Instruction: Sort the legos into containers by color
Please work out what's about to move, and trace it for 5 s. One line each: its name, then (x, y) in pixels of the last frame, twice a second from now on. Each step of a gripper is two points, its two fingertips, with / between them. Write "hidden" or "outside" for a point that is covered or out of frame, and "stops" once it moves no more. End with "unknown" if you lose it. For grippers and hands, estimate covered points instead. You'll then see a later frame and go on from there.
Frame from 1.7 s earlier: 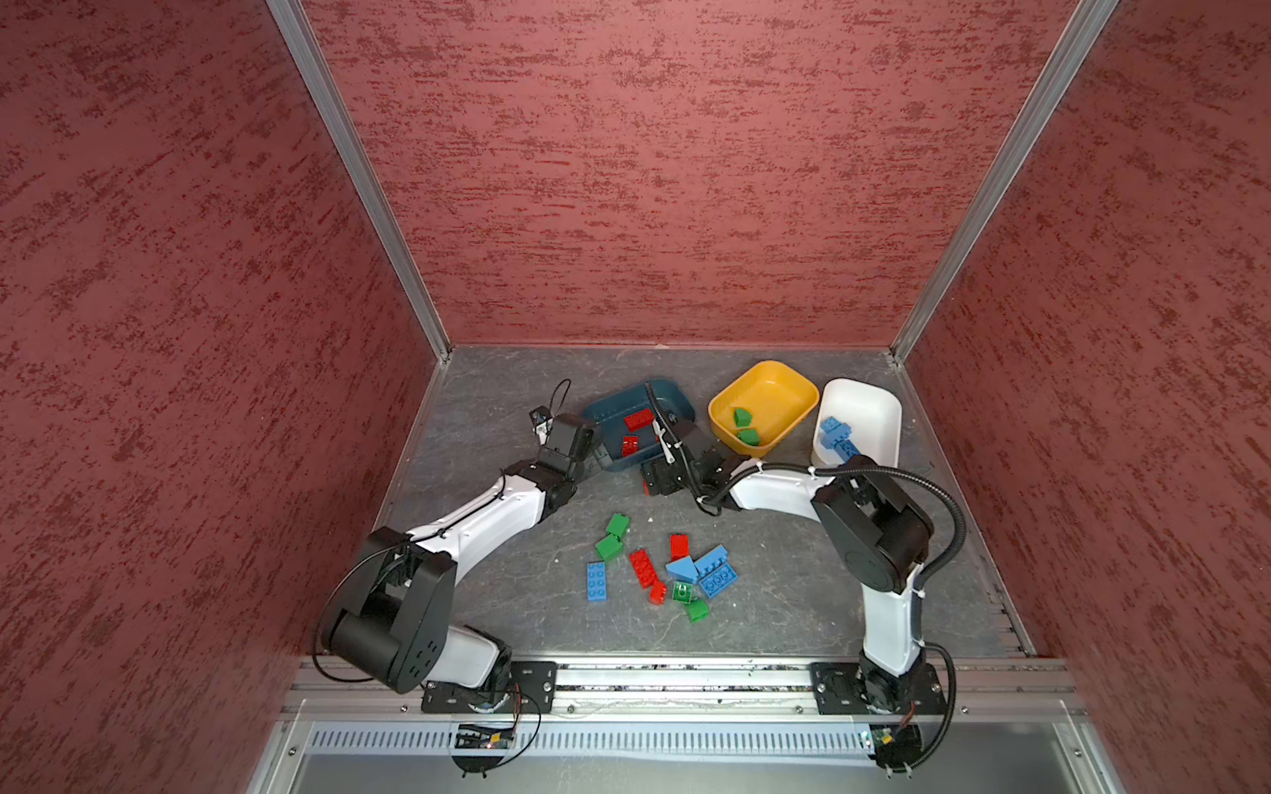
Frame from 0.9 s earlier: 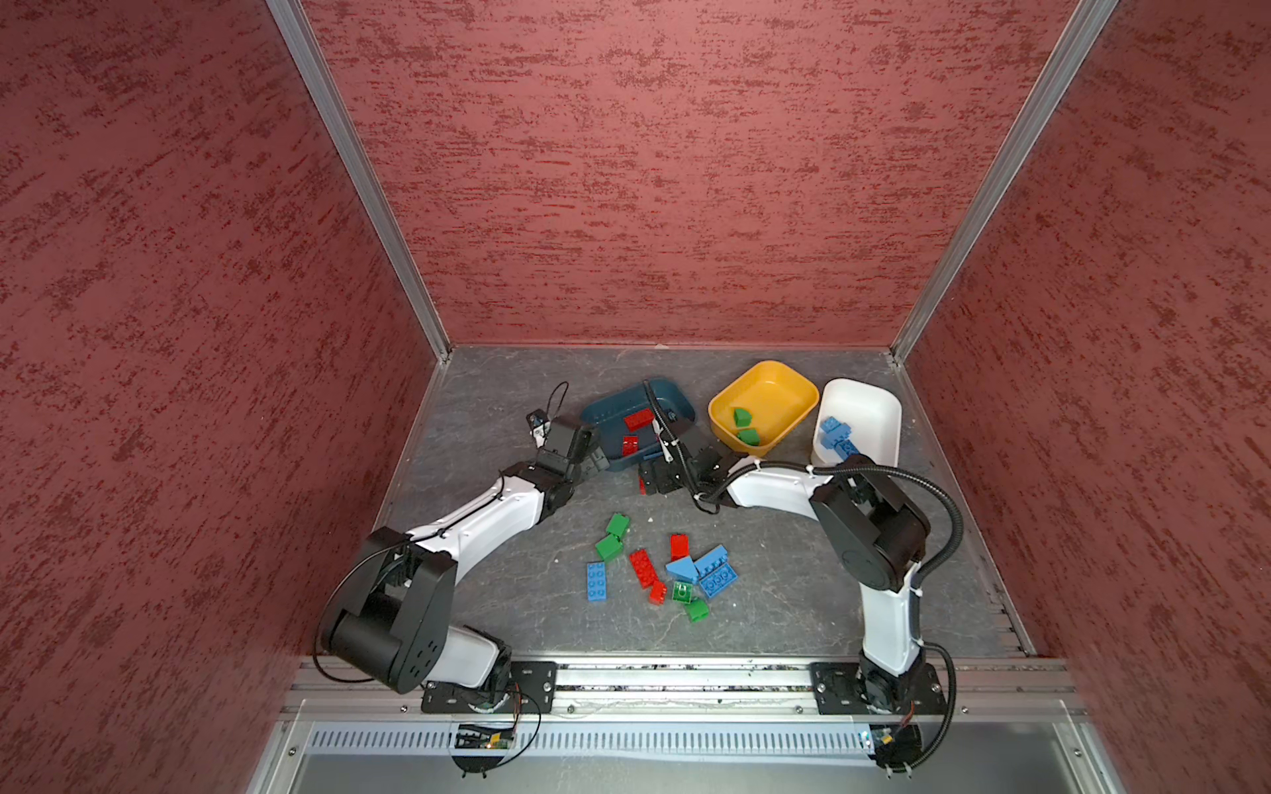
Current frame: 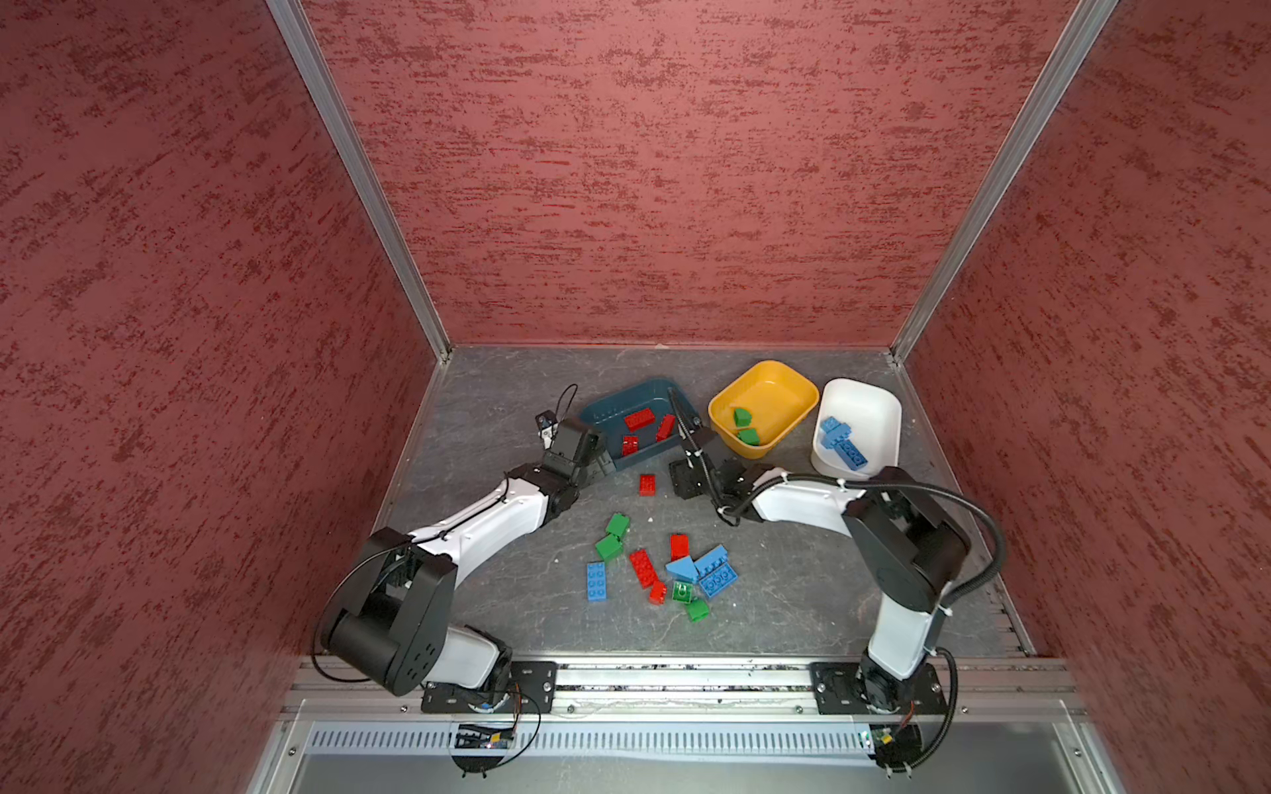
small red brick: (647, 484) (647, 484) (647, 484) hidden hidden hidden hidden hidden (610, 433) (605, 433) (598, 434)
robot's left gripper: (559, 473)/(601, 454) (593, 463)/(638, 454) (622, 471)/(668, 474) (633, 485)/(664, 489) (643, 484)/(661, 486) (642, 486)/(656, 487) (648, 434)/(662, 435) (622, 398)/(635, 395) (612, 404)/(640, 399) (601, 401)/(644, 393) (589, 407)/(632, 396)
robot's right gripper: (674, 469)/(702, 461) (780, 421)/(811, 427) (849, 429)/(879, 446) (840, 421)/(883, 444) (825, 411)/(868, 432) (795, 406)/(839, 421) (775, 407)/(820, 416) (745, 419)/(792, 417) (706, 462)/(746, 443) (676, 516)/(697, 484) (678, 562)/(683, 533)

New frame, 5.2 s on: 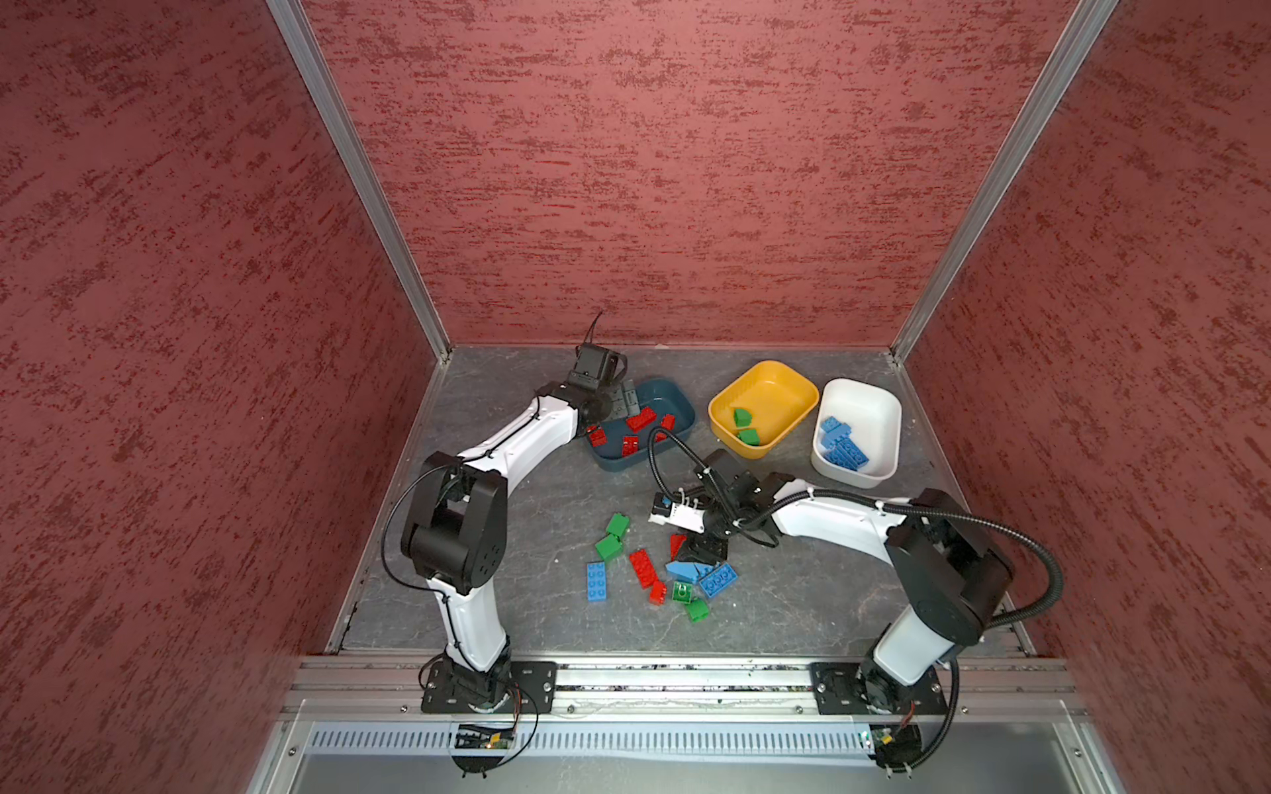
medium red brick: (679, 546) (678, 546) (671, 534) hidden hidden (614, 431) stops
green brick: (618, 524) (618, 524) (618, 524) (618, 524) (618, 524) (618, 524) (618, 524) (624, 514) (629, 511) (638, 505) (651, 492)
robot's left gripper: (587, 410)/(630, 399) (587, 412)/(629, 401) (576, 424)/(619, 411) (560, 444)/(603, 427) (540, 476)/(584, 458) (532, 486)/(575, 465) (529, 495)/(571, 470) (531, 498)/(572, 473) (539, 500)/(581, 476) (549, 512)/(590, 488) (567, 532)/(609, 507)
robot's right gripper: (677, 560)/(680, 533) (675, 561)/(676, 534) (669, 545)/(670, 524) (639, 443)/(648, 426) (616, 409)/(632, 397) (618, 439)/(643, 418) (613, 526)/(628, 493) (616, 523)/(630, 494) (617, 531)/(629, 506) (623, 524)/(632, 507) (665, 476)/(680, 462)

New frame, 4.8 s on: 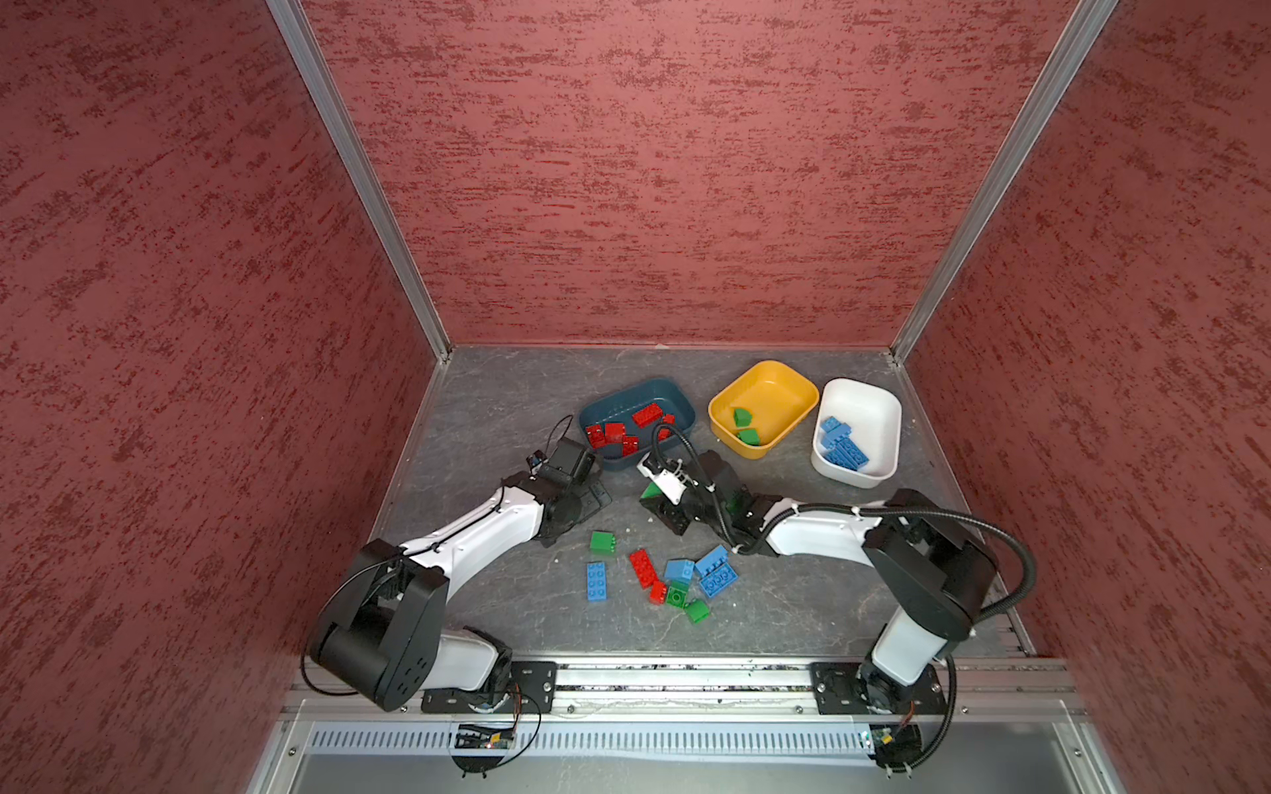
green brick: (651, 492) hidden hidden hidden (769, 425) stops
green brick: (602, 542) hidden hidden hidden hidden hidden hidden (753, 423) stops
robot's left gripper: (558, 526)/(599, 498) (575, 543)/(622, 531) (580, 552)/(626, 553) (594, 544)/(616, 545) (612, 520)/(632, 520) (669, 463)/(688, 464) (732, 409)/(750, 410) (738, 405)/(775, 405) (729, 401)/(772, 404) (704, 414)/(747, 414) (678, 422)/(721, 417)
robot's right gripper: (643, 500)/(655, 484) (715, 431)/(732, 424) (751, 400)/(769, 400) (742, 398)/(784, 397) (769, 391)/(815, 397) (789, 395)/(835, 409) (803, 405)/(848, 425) (789, 428)/(835, 439) (762, 462)/(808, 465) (724, 532)/(769, 529) (705, 594)/(747, 575)

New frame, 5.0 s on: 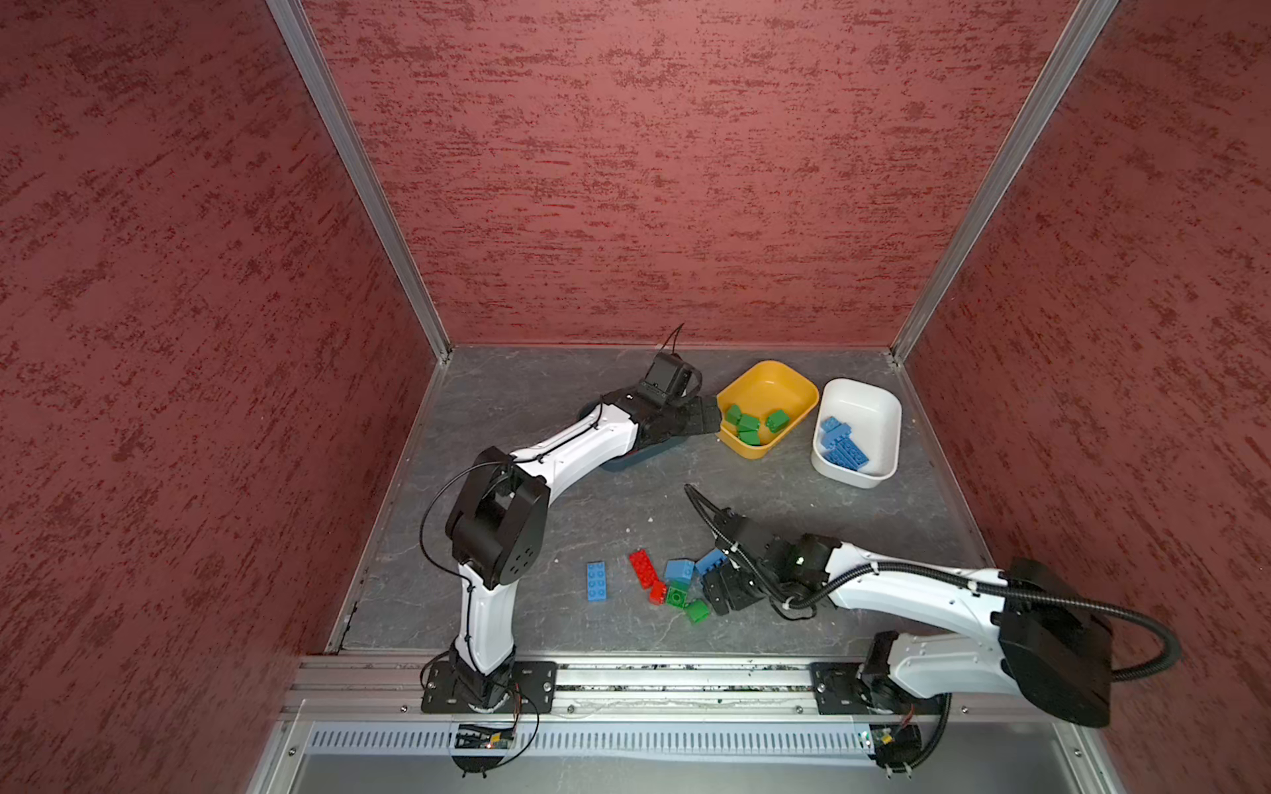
long blue brick: (711, 560) (710, 560) (704, 545) (700, 534) stops
robot's left gripper: (678, 422)/(721, 417) (677, 424)/(720, 417) (674, 430)/(716, 423) (668, 427)/(710, 419) (656, 449)/(700, 442) (647, 473)/(693, 471) (606, 509)/(654, 501) (591, 520)/(639, 509) (578, 564)/(619, 555) (591, 575)/(611, 573) (595, 571)/(610, 570)
robot's right gripper: (705, 594)/(747, 575) (702, 595)/(736, 575) (701, 577)/(728, 562) (734, 508)/(764, 504) (794, 468)/(823, 473) (830, 415)/(857, 426) (839, 407)/(867, 416) (836, 406)/(872, 419) (837, 392)/(879, 410) (828, 391)/(870, 409) (816, 392)/(856, 408)

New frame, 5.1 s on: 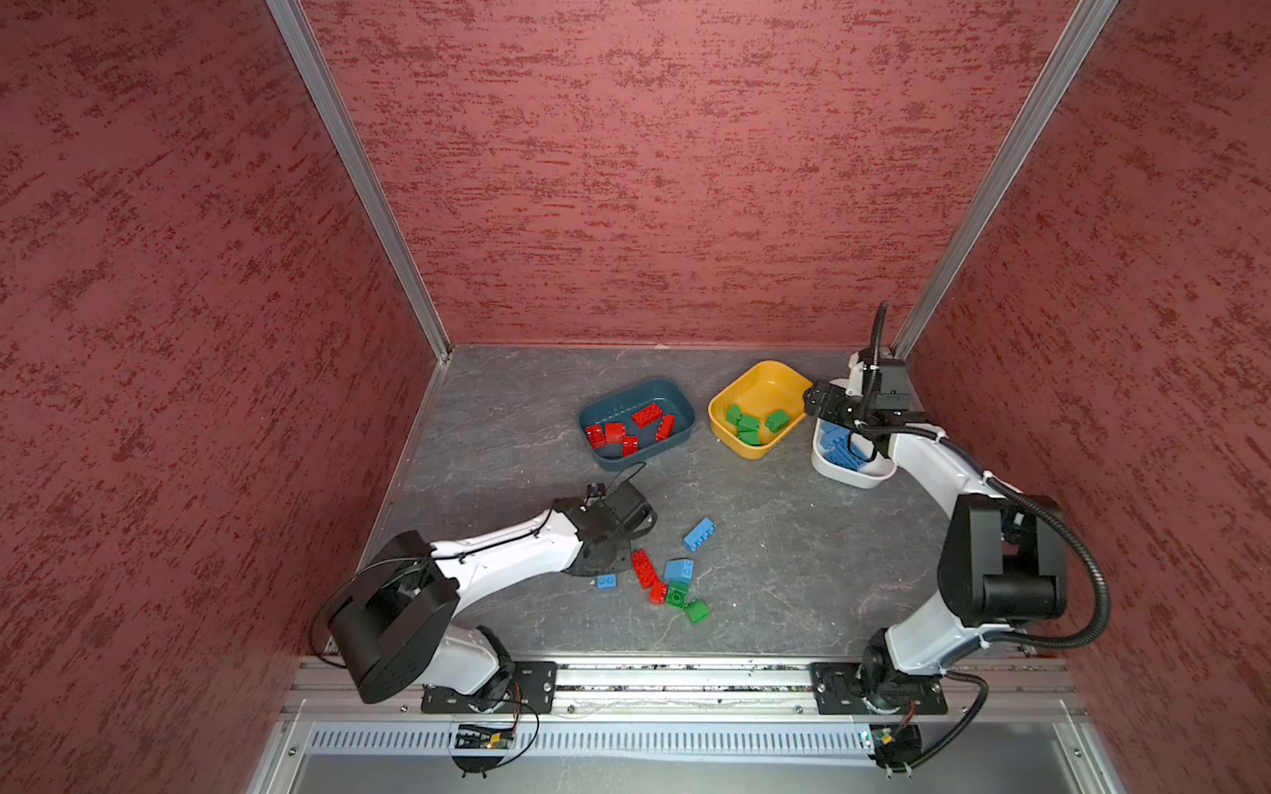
long blue brick: (606, 572) (648, 478) (672, 431) (677, 427) (698, 416) (782, 405) hidden hidden (860, 431) hidden hidden
robot's left gripper: (599, 561)/(614, 559) (643, 441)/(656, 436) (658, 418)/(669, 410) (662, 414)/(672, 406) (664, 415)/(690, 398) (658, 424)/(693, 405) (637, 445)/(675, 424) (627, 476)/(671, 465) (623, 480)/(668, 471) (616, 482)/(661, 469) (604, 494)/(647, 478)
robot's right gripper: (805, 394)/(846, 408) (730, 424)/(763, 423) (673, 439)/(687, 431) (664, 422)/(670, 419) (688, 419)/(695, 417) (772, 404)/(781, 406) (855, 418)/(864, 423) (866, 420)/(884, 425) (851, 416)/(893, 428) (778, 424)/(817, 434) (705, 483)/(739, 479)

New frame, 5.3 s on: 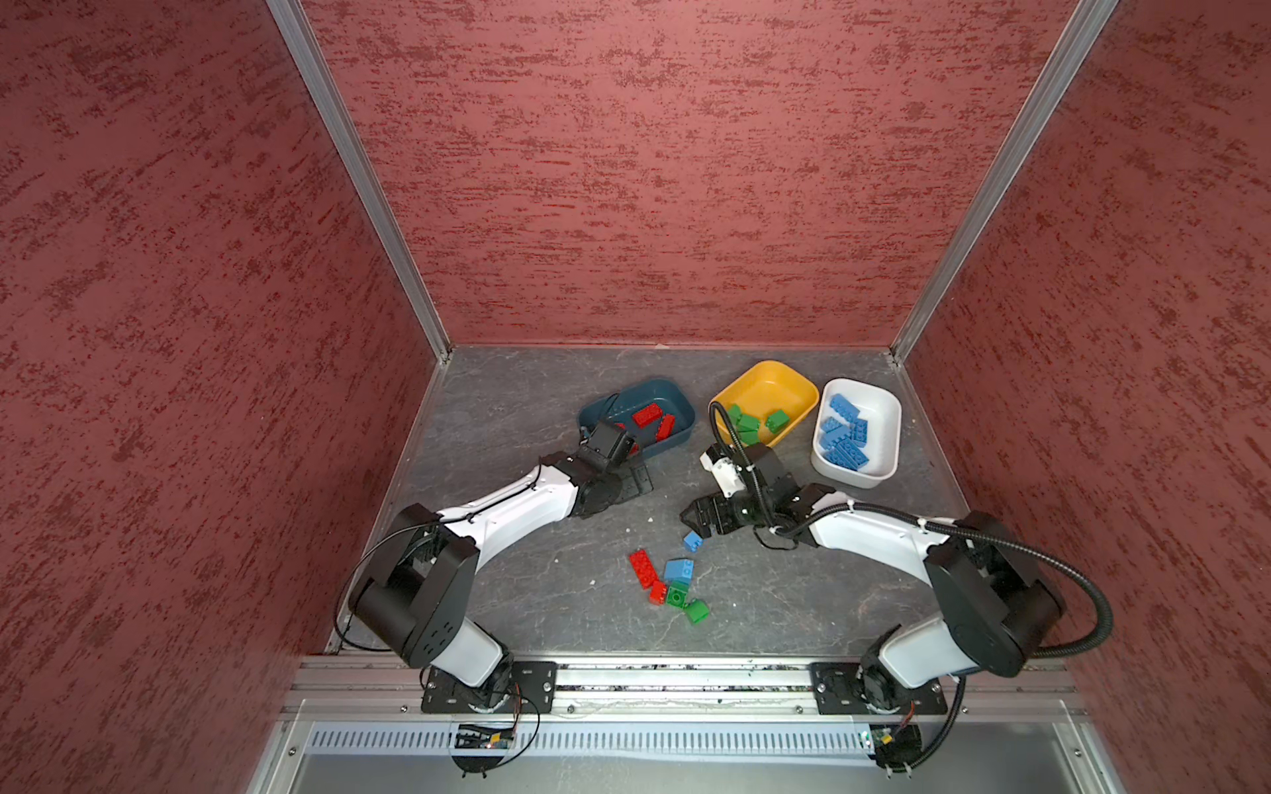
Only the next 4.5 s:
long blue brick: (699, 532) hidden hidden hidden hidden hidden (856, 427) (856, 427) (856, 427) hidden
robot's left gripper: (601, 498)/(644, 481) (600, 498)/(643, 480) (600, 499)/(643, 482) (606, 497)/(652, 483) (616, 512)/(664, 506) (614, 545)/(664, 542) (615, 560)/(665, 555) (624, 565)/(654, 561) (630, 569)/(652, 567) (635, 569)/(650, 568)
robot's right gripper: (682, 517)/(717, 504) (681, 541)/(710, 522) (683, 536)/(706, 519) (713, 484)/(741, 475) (788, 426)/(817, 434) (837, 415)/(864, 428) (861, 397)/(891, 409) (854, 383)/(898, 400) (853, 380)/(896, 398) (799, 399)/(841, 410)

